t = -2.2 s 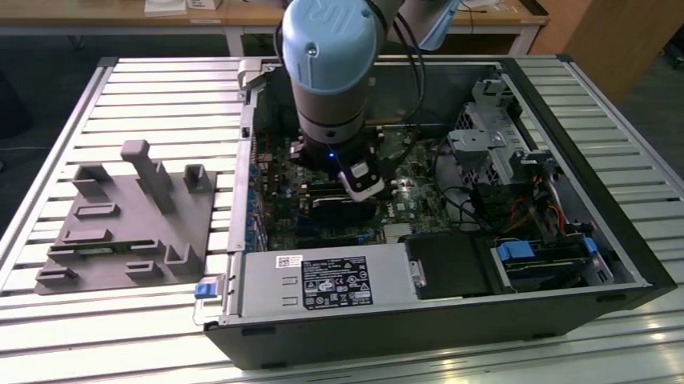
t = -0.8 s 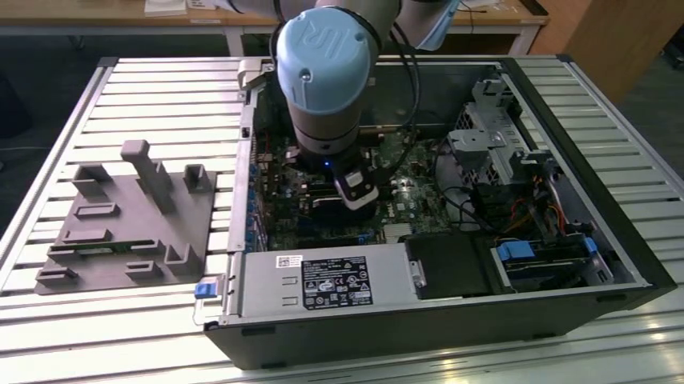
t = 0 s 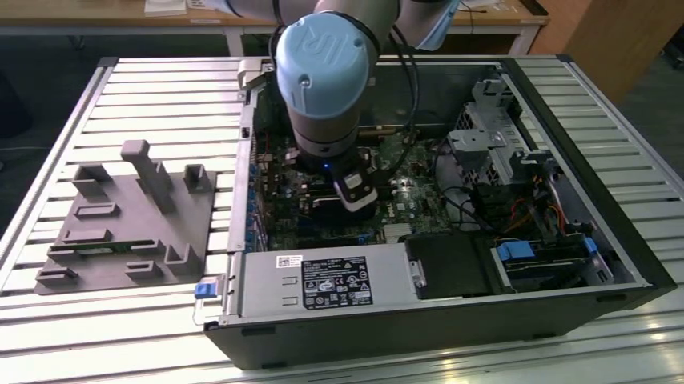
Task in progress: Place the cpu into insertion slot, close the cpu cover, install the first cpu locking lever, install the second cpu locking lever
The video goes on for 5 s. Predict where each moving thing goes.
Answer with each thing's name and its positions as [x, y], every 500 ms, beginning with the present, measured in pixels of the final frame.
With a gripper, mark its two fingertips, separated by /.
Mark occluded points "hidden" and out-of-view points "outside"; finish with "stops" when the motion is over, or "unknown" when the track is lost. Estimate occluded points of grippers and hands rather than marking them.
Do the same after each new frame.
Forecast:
gripper: [330, 182]/[330, 182] [329, 183]/[329, 183] [329, 183]/[329, 183] [329, 181]/[329, 181] [329, 178]/[329, 178] [330, 175]/[329, 175] [331, 175]/[331, 175] [335, 179]/[334, 179] [338, 180]/[338, 180] [339, 177]/[338, 177] [341, 174]/[341, 174]

